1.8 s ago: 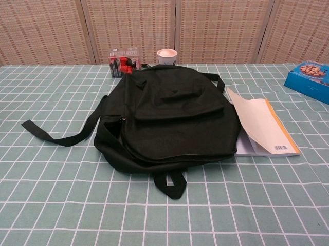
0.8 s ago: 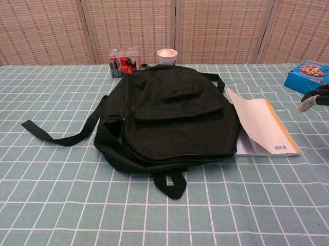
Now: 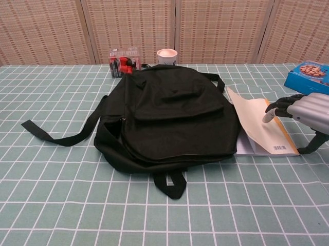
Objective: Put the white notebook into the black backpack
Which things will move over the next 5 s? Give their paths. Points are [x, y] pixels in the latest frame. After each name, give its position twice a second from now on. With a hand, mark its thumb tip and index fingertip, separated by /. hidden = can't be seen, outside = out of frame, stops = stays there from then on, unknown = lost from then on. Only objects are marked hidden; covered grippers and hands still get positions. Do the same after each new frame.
white notebook: [259, 127] [249, 121] [234, 113] [229, 110] [234, 103] [254, 77] [279, 45] [291, 34] [297, 34] [298, 33] [300, 33]
black backpack: [167, 119] [166, 119] [160, 117] [156, 116] stops
left robot hand: outside outside outside outside outside outside [15, 114]/[53, 72] [50, 127]/[86, 91] [98, 143]/[131, 115] [113, 136]/[141, 108] [121, 134]/[147, 106]
right robot hand: [298, 151]/[264, 121] [281, 141]/[251, 112] [262, 128]/[242, 108] [255, 122]/[248, 112] [260, 107]/[258, 100] [282, 66]/[284, 57] [315, 24]/[317, 13] outside outside outside outside

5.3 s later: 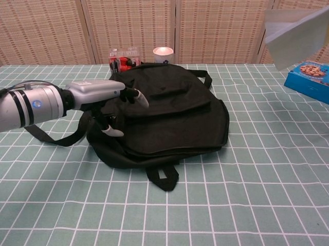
white notebook: [301, 34] [299, 35] [303, 35] [304, 36] [306, 36] [294, 29] [270, 24] [246, 22] [226, 26] [216, 33] [201, 35]
black backpack: [158, 115] [156, 115] [156, 115] [157, 115] [156, 115] [154, 114] [149, 108] [148, 106] [153, 109] [156, 116] [155, 115]
left robot hand: [122, 134]/[148, 106] [113, 141]/[136, 122] [119, 145]/[143, 117] [126, 135]/[141, 121] [132, 123]/[136, 117] [126, 94]/[128, 86] [112, 70]/[110, 58] [115, 59]/[111, 49] [126, 56]/[122, 47] [129, 60]/[125, 51] [119, 59]/[115, 50]

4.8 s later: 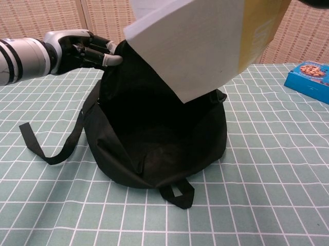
white notebook: [204, 36] [196, 33] [192, 54] [162, 74] [145, 95] [155, 118] [160, 126] [156, 125] [153, 123] [155, 123] hidden
black backpack: [155, 116] [155, 113] [154, 110] [153, 107] [151, 107] [147, 106] [145, 105] [144, 105] [144, 105] [144, 105] [145, 118]
left robot hand: [121, 60]/[118, 51] [116, 57]/[112, 50] [114, 52]/[109, 46] [110, 48]/[105, 43] [105, 49]/[100, 44] [98, 49]/[94, 44] [94, 50]/[89, 45] [94, 53]/[89, 48] [93, 54]/[89, 49] [93, 55]/[89, 50] [101, 60]/[97, 51]
right robot hand: [284, 0]/[285, 0] outside [255, 16]/[254, 0] [202, 50]/[203, 31] [177, 73]/[176, 60] [192, 104]/[188, 92] [196, 118]/[191, 107] [191, 119]/[185, 110] [190, 123]/[173, 108] [196, 126]/[158, 90] [220, 123]/[172, 68]

